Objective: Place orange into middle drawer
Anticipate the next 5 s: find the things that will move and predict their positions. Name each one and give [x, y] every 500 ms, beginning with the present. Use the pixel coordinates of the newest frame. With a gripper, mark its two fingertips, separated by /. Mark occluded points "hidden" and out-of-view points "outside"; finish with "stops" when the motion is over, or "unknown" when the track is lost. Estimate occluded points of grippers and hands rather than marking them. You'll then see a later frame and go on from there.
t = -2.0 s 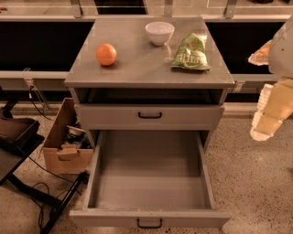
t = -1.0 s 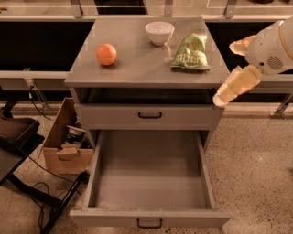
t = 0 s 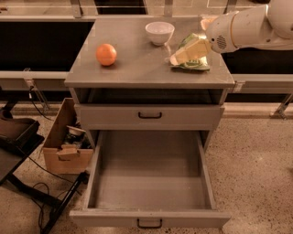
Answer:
orange: [106, 54] [106, 54] [106, 54] [106, 54] [106, 54] [105, 55] [101, 55] [102, 48] [119, 49] [141, 70] [152, 107]
robot gripper with tan fingers: [173, 61]/[202, 22] [150, 59]/[178, 23] [129, 58]/[156, 24] [108, 57]/[135, 25] [97, 58]/[124, 29] [92, 62]/[115, 37] [91, 63]/[102, 48] [92, 56]/[105, 40] [108, 59]/[123, 37] [130, 82]/[144, 58] [142, 117]/[155, 97]

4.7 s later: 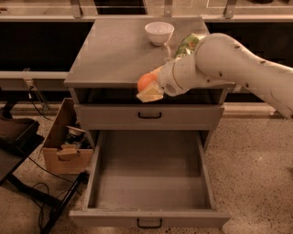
orange: [149, 85] [154, 118] [154, 136] [153, 145] [148, 154] [141, 166] [136, 176] [134, 181] stops
robot gripper with tan fingers: [138, 96]/[152, 74] [144, 127]/[156, 108] [145, 144]/[157, 126] [144, 152]/[155, 136] [140, 161]/[151, 146] [134, 173]/[144, 158] [130, 184]/[139, 169] [128, 188]/[137, 174] [128, 188]/[137, 174] [127, 190]/[137, 172] [126, 192]/[138, 171]

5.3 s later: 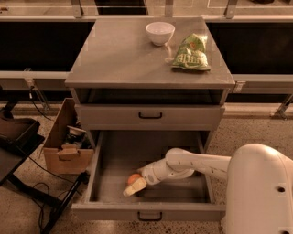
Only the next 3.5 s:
robot gripper with tan fingers: [125, 194]/[138, 170] [125, 194]/[138, 170] [125, 192]/[139, 170] [111, 202]/[129, 177] [103, 208]/[128, 175] [109, 206]/[133, 171] [126, 195]/[151, 161] [159, 182]/[180, 147]

